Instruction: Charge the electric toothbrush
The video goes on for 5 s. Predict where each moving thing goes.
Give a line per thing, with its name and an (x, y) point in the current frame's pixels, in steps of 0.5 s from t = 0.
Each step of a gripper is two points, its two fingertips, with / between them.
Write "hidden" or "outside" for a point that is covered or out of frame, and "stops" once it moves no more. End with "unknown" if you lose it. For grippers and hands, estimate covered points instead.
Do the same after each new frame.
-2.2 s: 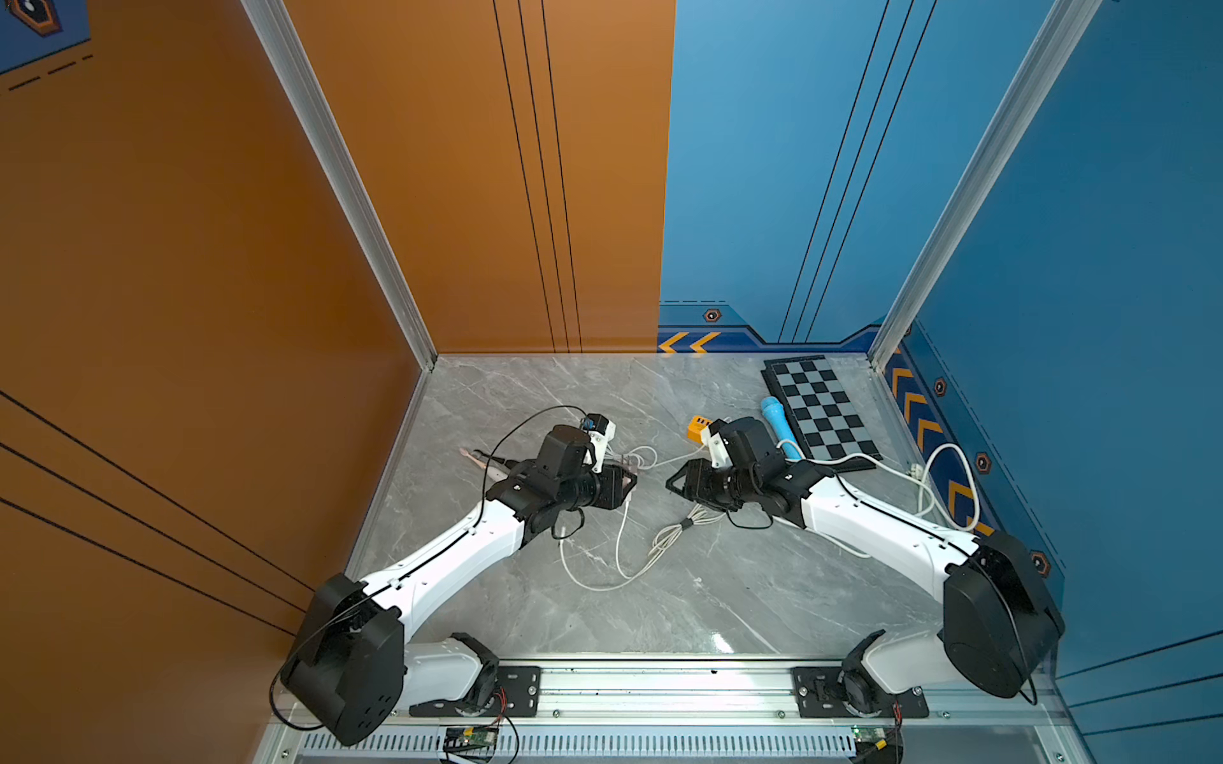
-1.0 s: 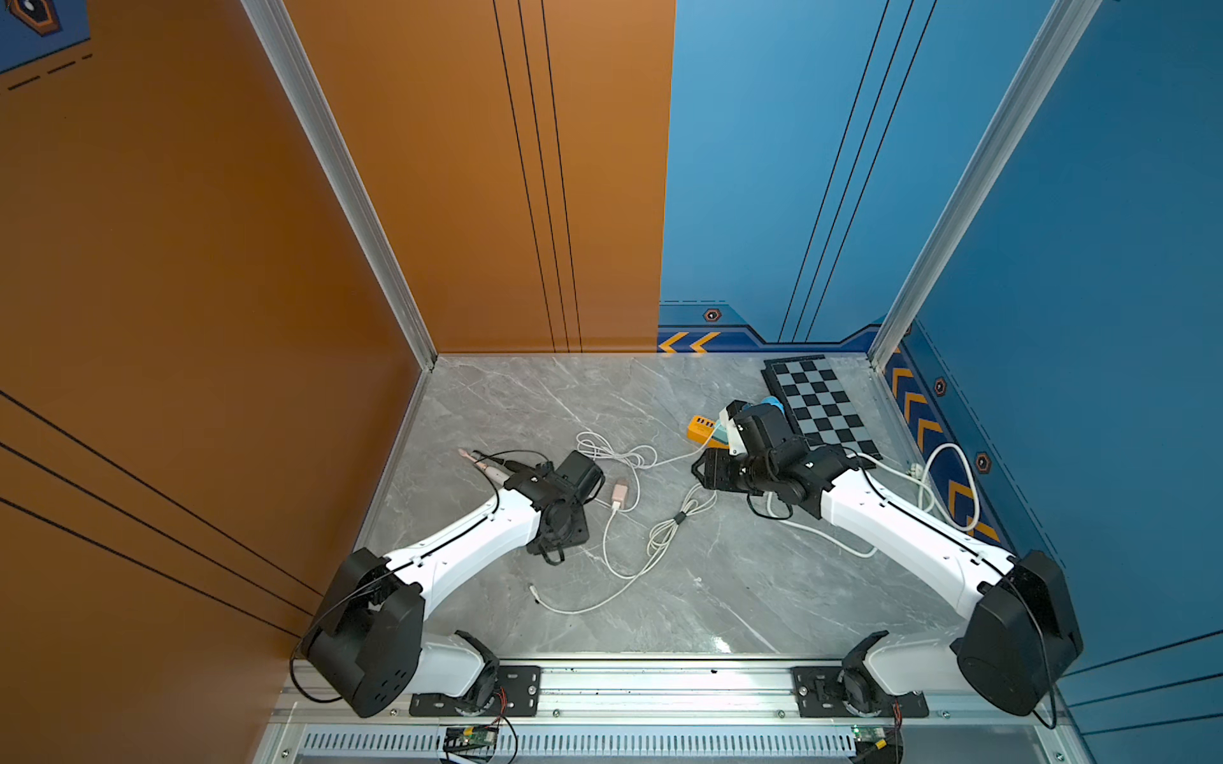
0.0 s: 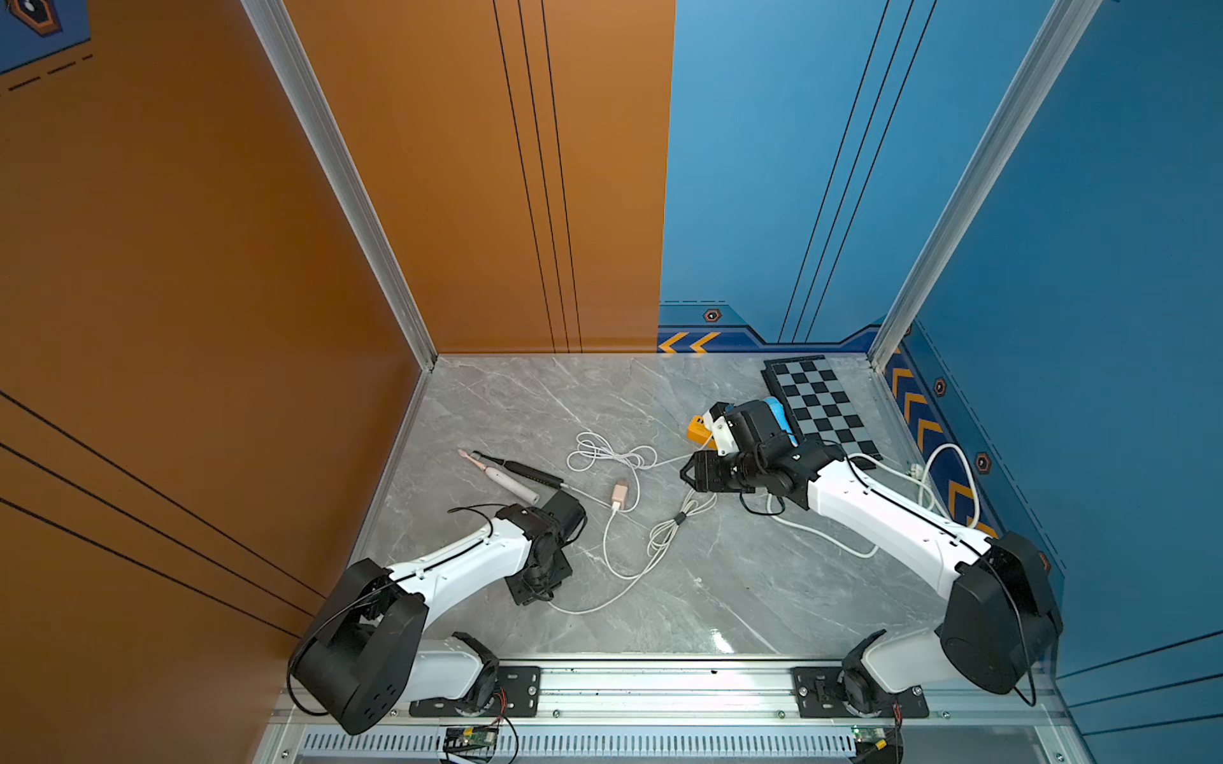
white charging cable: (640, 554) (647, 541) (660, 517) (665, 501) (670, 492) (675, 497) (678, 502) (681, 497) (687, 481) stops
robot's left gripper: (537, 592)/(544, 588) (563, 541)/(565, 540) (628, 403)/(629, 402) (643, 383)/(644, 383) (652, 383)/(653, 382) (632, 376)/(642, 373) (659, 396)/(664, 394) (662, 389)/(663, 389) (670, 361)/(670, 361) (674, 347)/(674, 346) (678, 342)/(679, 341)
robot's right gripper: (682, 474)/(704, 475) (674, 464)/(695, 465) (636, 420)/(648, 424) (635, 407)/(641, 409) (647, 399)/(648, 399) (662, 426)/(663, 426) (663, 423)/(664, 422) (666, 413)/(675, 409) (676, 369)/(681, 372) (677, 357)/(679, 362) (675, 359)/(675, 359)

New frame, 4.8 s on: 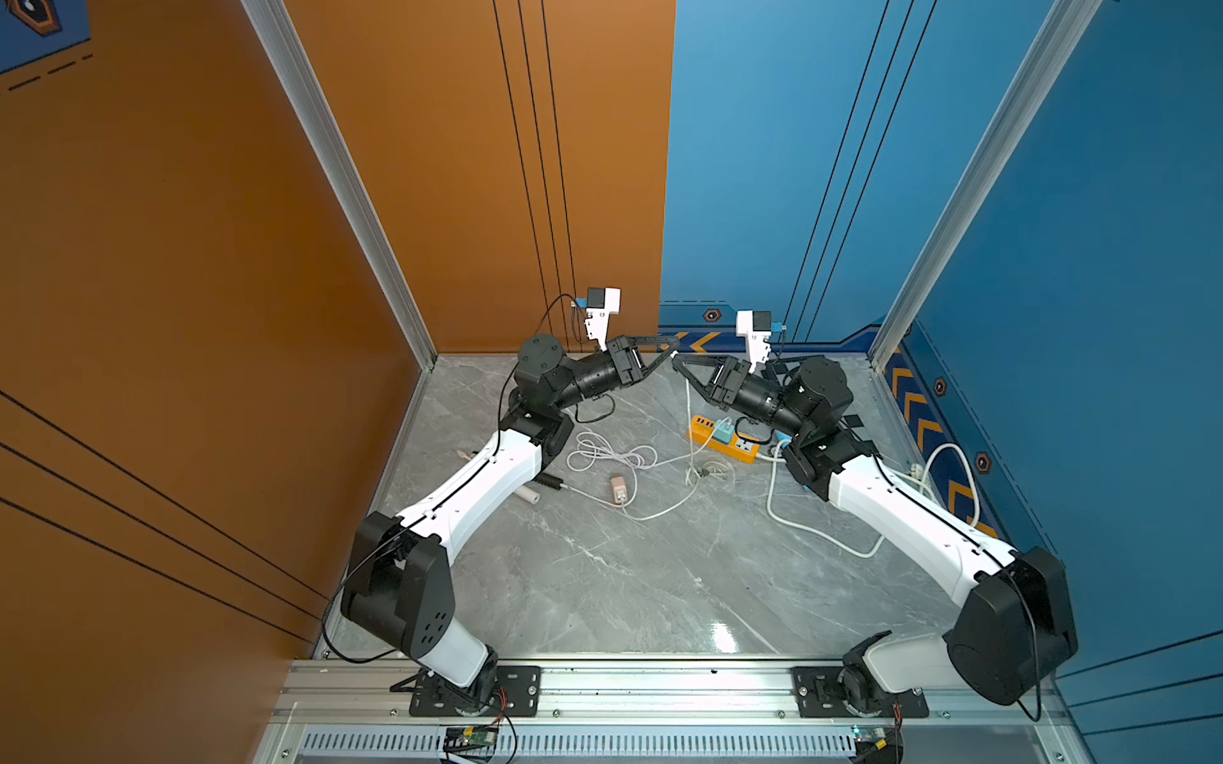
pink and white electric toothbrush: (503, 478) (503, 478) (503, 478) (503, 478) (503, 478) (503, 478) (531, 384) (589, 367) (617, 361) stops
white charging cable: (690, 464) (688, 493) (697, 516) (699, 523) (699, 523) (699, 523) (699, 521) (694, 529) (693, 531) (696, 524) (697, 520)
robot's left gripper: (678, 342)/(678, 342) (667, 345)/(673, 340) (533, 459)/(545, 449) (522, 493)/(535, 482) (521, 504)/(531, 495) (522, 502)/(530, 495) (558, 428)/(566, 419) (624, 397)/(632, 388) (642, 400)/(649, 392) stops
robot's right gripper: (675, 359)/(675, 361) (679, 366)/(680, 366) (689, 406)/(690, 406) (687, 414)/(688, 414) (687, 417)/(689, 417) (688, 417)/(689, 417) (695, 413)/(696, 413) (679, 440)/(681, 440) (647, 443)/(649, 443) (665, 418)/(667, 418) (663, 412)/(664, 412)

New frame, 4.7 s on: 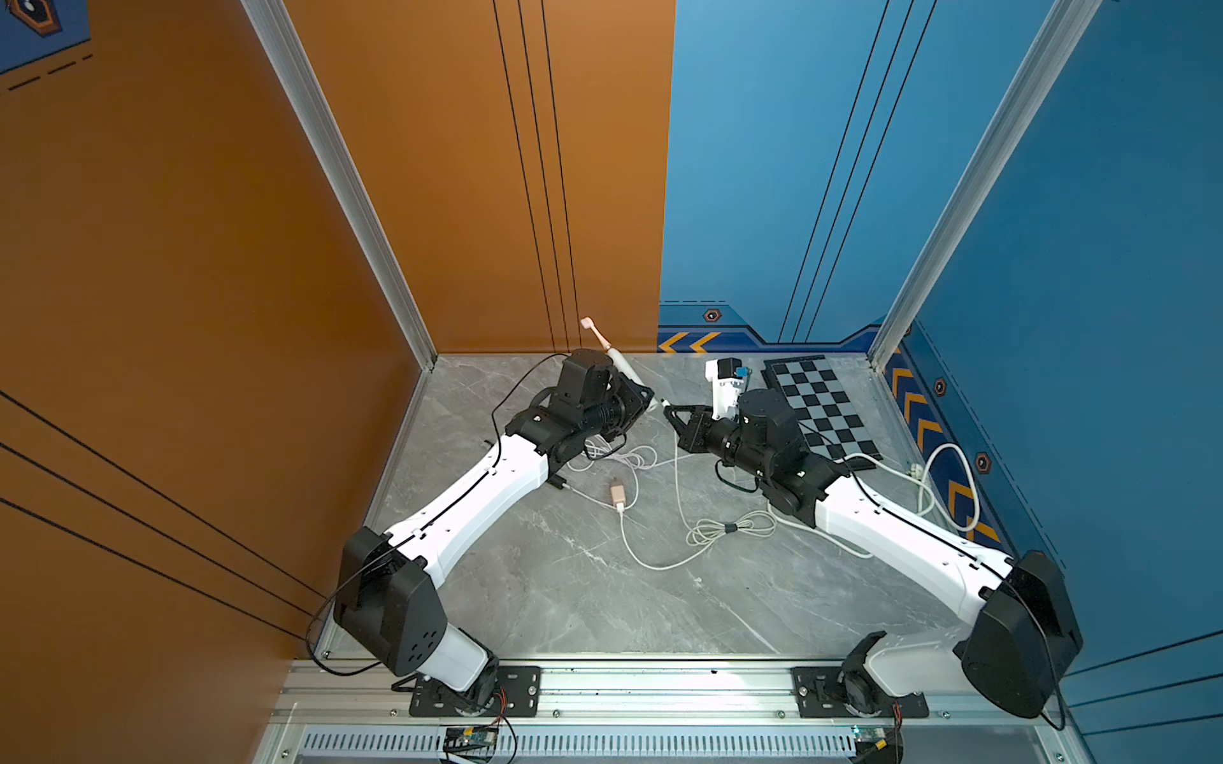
pink and white electric toothbrush: (621, 361) (622, 361) (623, 361) (623, 361) (624, 361) (627, 359) (630, 357) (634, 354) (645, 344) (562, 383) (534, 491)
white charging cable: (697, 520) (696, 521) (696, 521) (696, 520) (696, 520) (696, 519) (696, 517) (697, 516) (699, 512) (685, 526) (670, 546)
robot's left gripper: (645, 401)/(652, 393) (645, 401)/(652, 393) (646, 395)/(653, 387) (645, 396)/(652, 388) (648, 397)/(654, 388) (651, 395)/(656, 386) (654, 392)/(659, 383) (659, 391)/(665, 383) (675, 384)/(681, 376) (591, 428)/(600, 422) (538, 550)/(549, 544)
robot's right gripper: (667, 410)/(668, 410) (660, 415)/(662, 415) (654, 420)/(656, 420) (657, 416)/(659, 416) (662, 412)/(663, 413) (668, 408)/(669, 409) (663, 407)/(665, 407) (668, 404)/(669, 405) (680, 396)/(681, 396) (685, 431)/(699, 426) (676, 451)/(694, 448)

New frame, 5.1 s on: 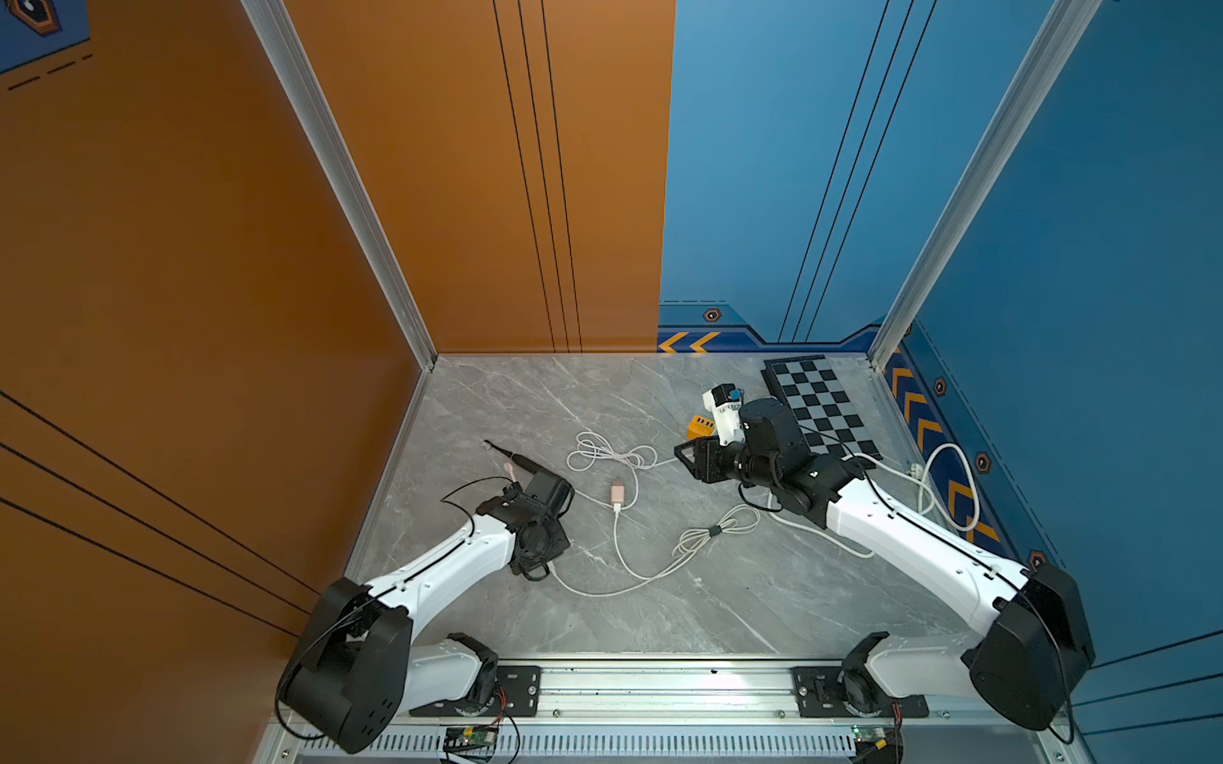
white charging cable: (667, 550) (667, 550) (667, 550) (666, 547) (668, 528) (674, 493) (682, 472) (697, 479) (714, 494) (722, 504) (722, 504)
pink charger plug: (617, 493) (617, 493) (617, 493) (617, 493) hidden (660, 368) (683, 339) (699, 333) (726, 389) hidden hidden
robot's left gripper: (540, 554)/(550, 548) (548, 514)/(576, 502) (606, 488)/(628, 485) (605, 491)/(616, 490) (610, 431)/(622, 426) (656, 356)/(661, 349) (678, 335)/(680, 327) (692, 333)/(694, 325) (614, 357)/(658, 350) (578, 409)/(622, 429) (578, 421)/(620, 446)
robot's right gripper: (676, 451)/(694, 448) (680, 445)/(699, 442) (684, 444)/(704, 441) (685, 445)/(705, 442) (689, 430)/(707, 431) (679, 385)/(691, 396) (684, 345)/(684, 355) (692, 343)/(692, 347) (728, 386)/(740, 382) (770, 449)/(776, 439) (756, 445)/(760, 435)

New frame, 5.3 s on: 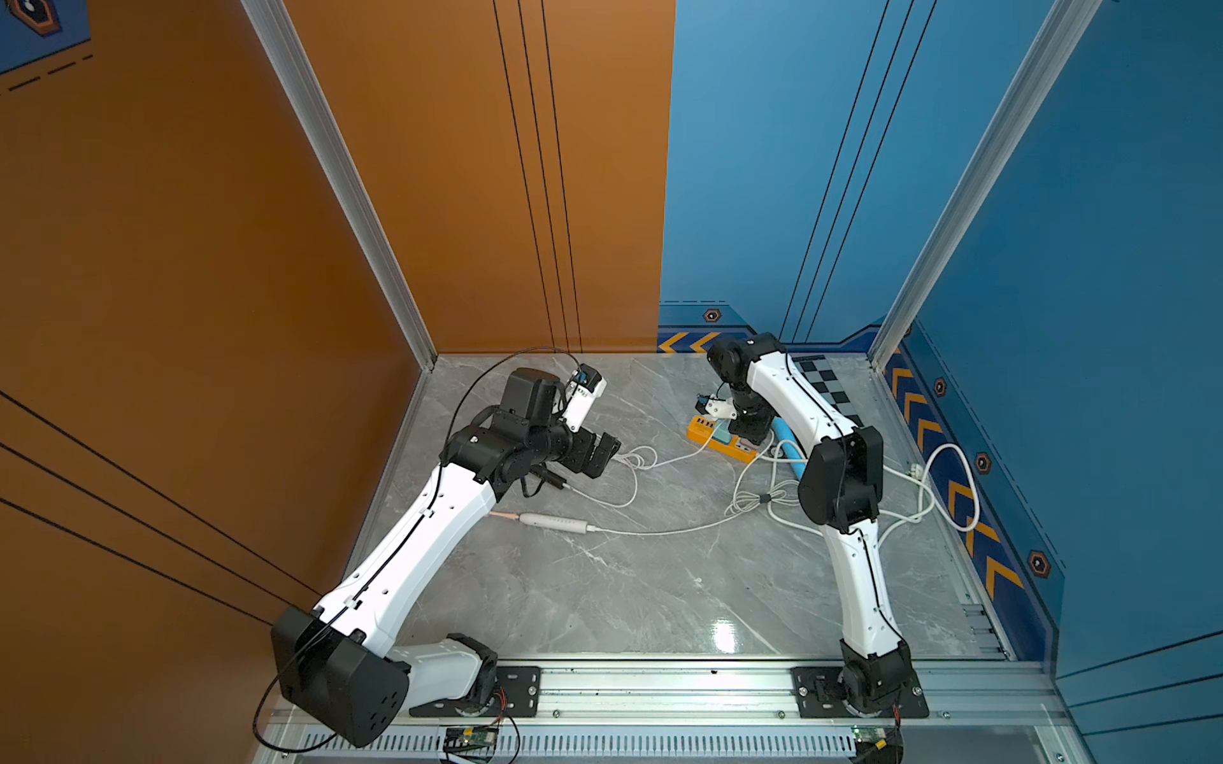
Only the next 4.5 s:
robot's left gripper: (576, 421)/(617, 446) (576, 422)/(617, 446) (573, 422)/(615, 445) (574, 423)/(615, 446) (574, 424)/(615, 445) (574, 425)/(615, 445) (574, 425)/(616, 445) (517, 429)/(566, 429) (475, 464)/(521, 462) (480, 463)/(525, 461)
robot's right gripper: (757, 443)/(761, 433) (755, 445)/(758, 435) (746, 444)/(749, 434) (745, 444)/(748, 435) (748, 447)/(752, 437) (735, 441)/(740, 431) (724, 438)/(744, 407) (768, 405)/(811, 391) (796, 471)/(843, 477) (795, 462)/(842, 468)

